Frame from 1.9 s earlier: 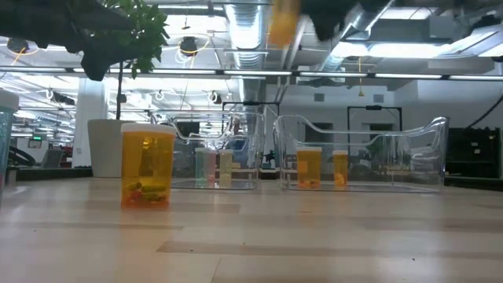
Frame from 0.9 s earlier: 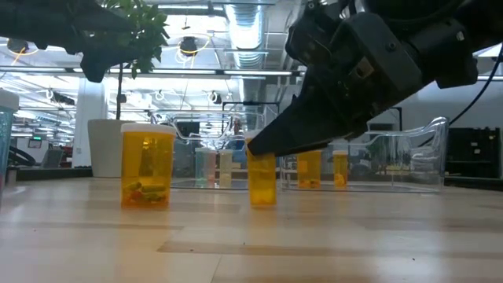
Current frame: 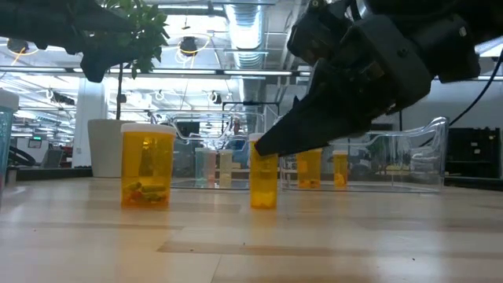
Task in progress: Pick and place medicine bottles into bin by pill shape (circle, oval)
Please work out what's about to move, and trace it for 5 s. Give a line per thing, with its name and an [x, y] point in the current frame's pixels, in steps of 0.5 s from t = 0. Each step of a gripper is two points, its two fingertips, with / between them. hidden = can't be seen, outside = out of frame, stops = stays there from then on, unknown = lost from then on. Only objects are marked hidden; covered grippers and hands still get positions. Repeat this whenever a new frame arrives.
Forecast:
robot's left gripper: [139, 60]/[134, 35] [139, 61]/[134, 37] [138, 63]/[134, 39] [138, 67]/[133, 43] stops
robot's right gripper: [254, 154]/[254, 159] [288, 76]/[274, 86] [264, 105]/[248, 111] [269, 137]/[253, 136] [271, 146]/[255, 145] [268, 145]/[253, 144] [267, 145]/[253, 144] [266, 144]/[254, 145] [267, 143]/[253, 147] [270, 176]/[255, 174] [268, 147]/[254, 151]

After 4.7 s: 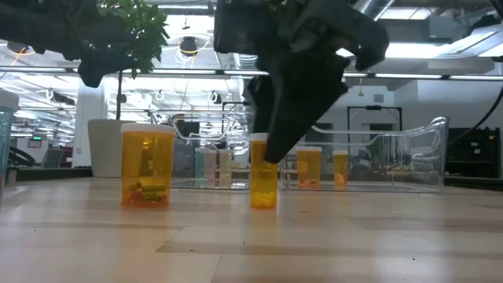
slim amber pill bottle: [263, 171] [264, 170] [266, 170] [260, 163] [241, 70] [240, 95] [233, 135] [227, 164] stops
robot's right gripper: [271, 165]/[256, 165] [267, 148]/[254, 151] [273, 159]/[264, 160] [267, 153]/[259, 154] [249, 65]/[244, 71] [238, 84]/[238, 87] [231, 146]/[231, 146] [228, 161]/[228, 160] [227, 160]/[227, 159] [225, 151]/[226, 150] [264, 67]/[262, 77]

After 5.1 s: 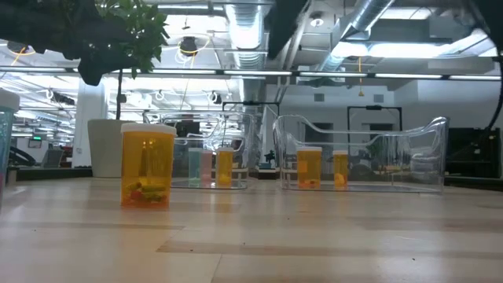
wide amber pill bottle: [147, 166] [147, 166] [147, 166] [147, 166] [147, 166] [147, 166] [188, 126] [292, 28] [322, 80] [353, 132] [370, 161]
robot's right gripper: [274, 47]/[271, 59] outside/[209, 13] [146, 79]/[147, 94] [137, 131]/[144, 134] [135, 136]/[143, 139] [142, 144]/[147, 145] [149, 125]/[153, 130] [288, 8]/[279, 24] [364, 81]/[363, 84] [366, 136]/[368, 135] [363, 158]/[365, 155]

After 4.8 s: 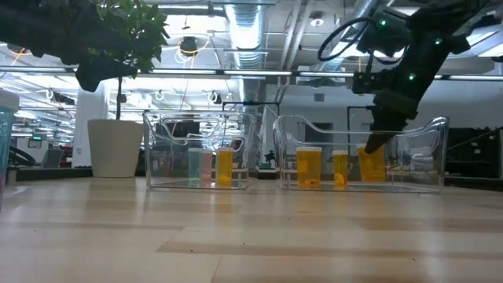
wide amber pill bottle: [372, 163] [368, 159] [363, 156] [366, 160] [370, 167] stops
robot's right gripper: [365, 152]/[367, 151] [364, 159]/[366, 156] [358, 148]/[360, 147] [361, 153]/[363, 150] [362, 155]/[366, 152] [342, 91]/[346, 96] outside/[283, 24] [180, 1]/[184, 29] [56, 20]/[84, 52] outside outside

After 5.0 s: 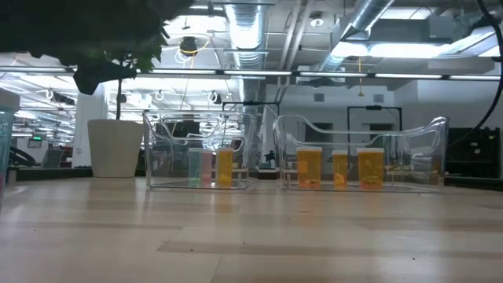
blue bottle with pink pills: [2, 153] [2, 153] [2, 153] [2, 153] [2, 153] [2, 153] [2, 153] [1, 151] [0, 150] [0, 150] [105, 100]
robot's right gripper: outside outside outside outside outside outside outside outside outside outside [18, 66]/[31, 87]

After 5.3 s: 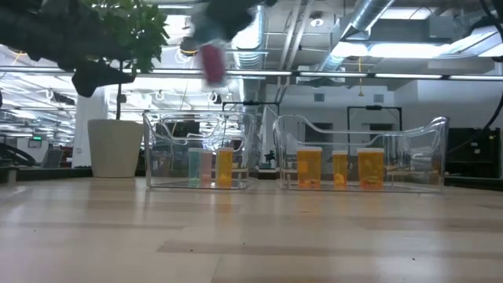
blue bottle with pink pills: [211, 50] [324, 80] [324, 111] [324, 142] [325, 167] stops
robot's left gripper: [132, 84]/[130, 63] [132, 85]/[129, 65] [132, 86]/[130, 67] [132, 87]/[130, 68] [132, 87]/[131, 69] [132, 87]/[133, 70] [134, 81]/[135, 64] [129, 75]/[127, 57] [129, 99]/[128, 83] [131, 95]/[129, 77] [131, 95]/[129, 78]
robot's right gripper: [201, 23]/[191, 41] [321, 66]/[317, 71] [324, 117]/[323, 120] [314, 159]/[314, 161] [321, 156]/[320, 159] [328, 163]/[326, 167] [331, 124]/[329, 132] [366, 72]/[361, 83] [384, 81]/[378, 93] [390, 79]/[382, 91] [389, 81]/[382, 93]

